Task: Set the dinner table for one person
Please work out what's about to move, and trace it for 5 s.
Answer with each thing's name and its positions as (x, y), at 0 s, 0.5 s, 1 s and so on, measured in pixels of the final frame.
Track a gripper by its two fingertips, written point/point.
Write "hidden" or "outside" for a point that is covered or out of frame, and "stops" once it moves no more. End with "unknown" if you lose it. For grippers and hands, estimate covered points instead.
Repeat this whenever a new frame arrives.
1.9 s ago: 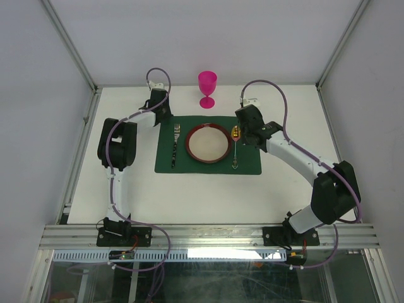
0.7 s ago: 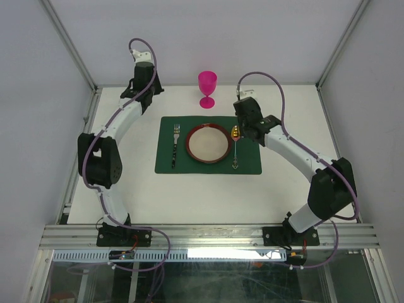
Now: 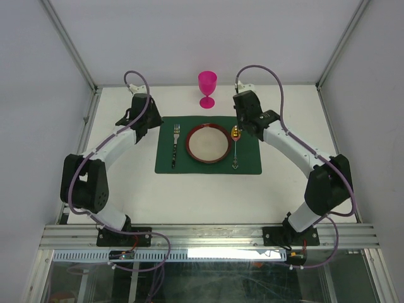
robot's left gripper: (160, 118)/(161, 118) (158, 122)/(160, 121) (149, 135)/(164, 129) (149, 136)/(164, 130) (149, 139)/(164, 133) (149, 141)/(164, 135) stops
robot's right gripper: (247, 122)/(247, 122) (246, 132)/(246, 132) (224, 98)/(234, 96) (215, 87)/(225, 85) (214, 77)/(224, 74) (212, 63)/(224, 60) (213, 66)/(224, 64) (212, 68)/(224, 66) (212, 68)/(223, 67) (212, 71)/(223, 70) (211, 78)/(221, 77)

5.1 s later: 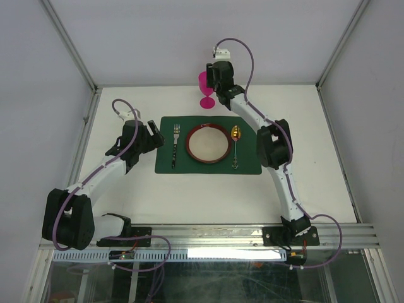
pink plastic goblet: (208, 88) (207, 89) (205, 90) (206, 88) (210, 83) (220, 84) (236, 97) (241, 103) (238, 103) (236, 105) (235, 108)
robot's right gripper: (211, 78)/(221, 77) (214, 78)/(218, 77) (216, 77)/(216, 77) (215, 77)/(215, 77) (217, 69)/(217, 69) (233, 63)/(233, 63) (252, 81)/(252, 81) (253, 88)/(253, 88) (249, 89)/(249, 89) (246, 92)/(246, 92) (246, 95)/(246, 95)

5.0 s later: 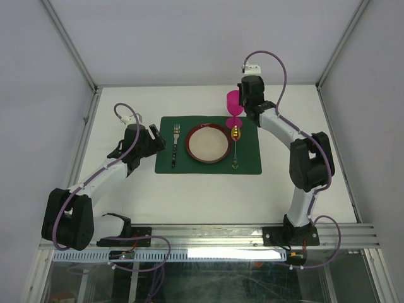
robot's left gripper: (151, 148)/(165, 142) (151, 148)/(165, 142) (151, 148)/(165, 142) (151, 149)/(165, 143) (151, 148)/(165, 142) (150, 148)/(166, 142) (146, 144)/(166, 138) (140, 141)/(161, 136) (136, 149)/(157, 144) (130, 145)/(152, 142) (129, 144)/(151, 142)
robot's right gripper: (246, 95)/(246, 95) (246, 95)/(246, 95) (243, 96)/(250, 96) (243, 97)/(251, 96) (240, 88)/(253, 88) (242, 75)/(261, 74) (255, 63)/(281, 62) (262, 95)/(288, 95) (266, 122)/(291, 124) (265, 140)/(288, 142) (262, 142)/(285, 144)

